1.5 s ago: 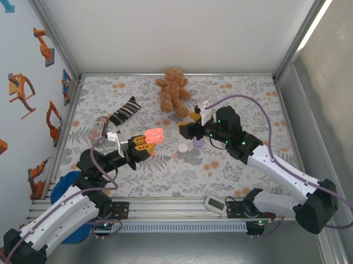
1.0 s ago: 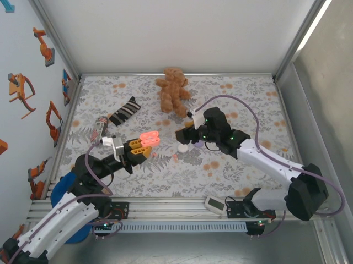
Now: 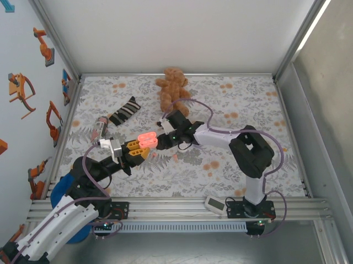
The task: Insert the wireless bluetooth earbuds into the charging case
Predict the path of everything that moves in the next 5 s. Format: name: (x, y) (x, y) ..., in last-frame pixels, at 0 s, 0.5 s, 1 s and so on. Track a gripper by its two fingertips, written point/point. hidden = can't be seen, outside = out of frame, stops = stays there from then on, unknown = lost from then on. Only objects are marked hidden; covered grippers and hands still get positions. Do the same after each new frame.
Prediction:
pink earbud charging case: (147, 140) (147, 140) (146, 141) (145, 141) (145, 141) (145, 141) (145, 141) (146, 141) (153, 137) (158, 136) (159, 136)
pink earbud: (154, 155) hidden hidden hidden hidden hidden hidden hidden (178, 126) (174, 123) (166, 126)
robot's left gripper: (146, 144)/(147, 148) (145, 144)/(146, 148) (144, 145)/(145, 148) (143, 145)/(145, 148) (143, 145)/(145, 149) (143, 145)/(145, 149) (143, 145)/(145, 149) (144, 144)/(146, 148) (151, 142)/(152, 145) (156, 140)/(158, 143) (157, 139)/(159, 143)
robot's right gripper: (155, 146)/(160, 144) (152, 152)/(156, 151) (151, 154)/(155, 153) (152, 155)/(155, 154) (153, 155)/(155, 154) (154, 154)/(157, 153) (160, 144)/(163, 142) (172, 131)/(175, 129) (179, 126)/(181, 124) (175, 124)/(177, 122) (167, 129)/(168, 126)

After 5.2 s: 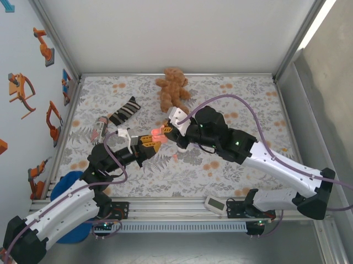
pink earbud charging case: (159, 136) (160, 136) (160, 136) (160, 136) (160, 136) (158, 136) (155, 138) stops
pink earbud: (162, 128) (157, 132) (156, 135) (156, 136) (156, 138) (155, 138) (152, 140) stops
robot's left gripper: (158, 140)/(159, 143) (158, 140)/(160, 143) (158, 140)/(160, 143) (158, 140)/(160, 143) (159, 140)/(160, 144) (156, 140)/(158, 144) (153, 142)/(154, 146) stops
robot's right gripper: (163, 129)/(165, 126) (158, 132)/(159, 129) (158, 134)/(159, 131) (156, 137)/(159, 132) (159, 134)/(166, 121) (170, 130)/(187, 111) (182, 128)/(201, 117) (180, 134)/(198, 128) (178, 142)/(193, 138) (175, 153)/(187, 150) (171, 158)/(181, 154)

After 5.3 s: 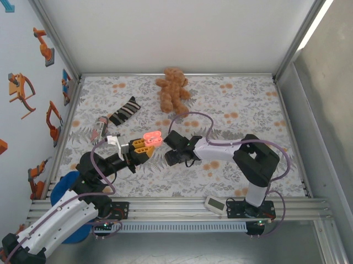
pink earbud charging case: (153, 139) (153, 139) (154, 139) (154, 139) (152, 140) (152, 140) (152, 139) (153, 139) (155, 138) (158, 136) (161, 133)
pink earbud: (149, 141) (149, 141) (150, 141) (151, 141) (149, 142) (149, 142) (149, 142) (149, 141) (151, 140) (155, 138) (158, 134)
robot's left gripper: (151, 143)/(152, 147) (151, 143)/(152, 147) (151, 143)/(153, 147) (151, 143)/(153, 147) (150, 143)/(152, 147) (150, 143)/(152, 147) (150, 143)/(152, 147) (150, 143)/(152, 147) (152, 142)/(154, 146) (155, 141)/(157, 144) (159, 137)/(160, 141)
robot's right gripper: (170, 159)/(180, 155) (174, 159)/(183, 155) (175, 159)/(184, 155) (172, 157)/(181, 153) (170, 156)/(178, 152) (171, 157)/(177, 154) (171, 156)/(176, 154) (172, 155)/(176, 153) (174, 145)/(178, 143) (183, 132)/(187, 130) (182, 120)/(186, 117)

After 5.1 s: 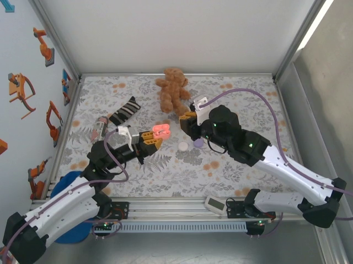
pink earbud charging case: (162, 132) (167, 126) (170, 122) stops
pink earbud: (158, 134) (163, 128) (167, 124) stops
robot's left gripper: (159, 136)/(161, 140) (165, 130)/(166, 134) (168, 127)/(170, 130) stops
robot's right gripper: (181, 118)/(185, 115) (176, 114)/(179, 112) (176, 117)/(179, 114) (175, 116)/(179, 113) (174, 119)/(178, 116) (173, 120)/(179, 115) (175, 115)/(188, 106) (181, 117)/(195, 107) (176, 121)/(185, 113) (170, 122)/(177, 115) (170, 122)/(176, 115)

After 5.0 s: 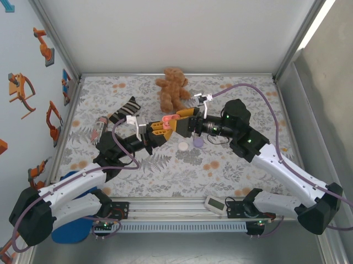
pink earbud charging case: (171, 122) (172, 123) (173, 124) (173, 125) (170, 130) (166, 138) (162, 144) (162, 144) (164, 144) (168, 144) (172, 145)
robot's left gripper: (170, 127)/(171, 131) (170, 128)/(171, 131) (171, 127)/(172, 131) (171, 128)/(172, 131) (167, 132)/(169, 135) (162, 141)/(165, 143) (159, 148)/(162, 149) (160, 145)/(163, 145) (164, 145)/(167, 145) (166, 145)/(170, 145) (163, 144)/(169, 143)
robot's right gripper: (170, 122)/(176, 115) (171, 123)/(177, 116) (175, 125)/(180, 117) (179, 126)/(186, 118) (184, 132)/(193, 123) (189, 137)/(201, 127) (191, 137)/(203, 128) (193, 138)/(206, 130) (196, 140)/(210, 131) (197, 139)/(211, 131) (198, 139)/(213, 132)

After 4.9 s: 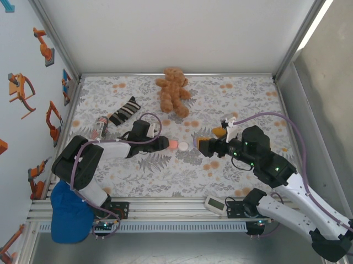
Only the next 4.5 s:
robot's left gripper: (164, 145)/(169, 144) (154, 133)/(163, 134) (118, 126)/(138, 127) (96, 132)/(117, 129) (84, 133)/(105, 127) (86, 130)/(107, 126) (93, 129)/(113, 126) (96, 125)/(115, 123) (97, 127)/(117, 126) (94, 122)/(113, 120)
robot's right gripper: (198, 139)/(212, 131) (198, 137)/(215, 129) (221, 119)/(243, 118) (236, 124)/(257, 127) (239, 126)/(258, 129) (240, 125)/(258, 127) stops

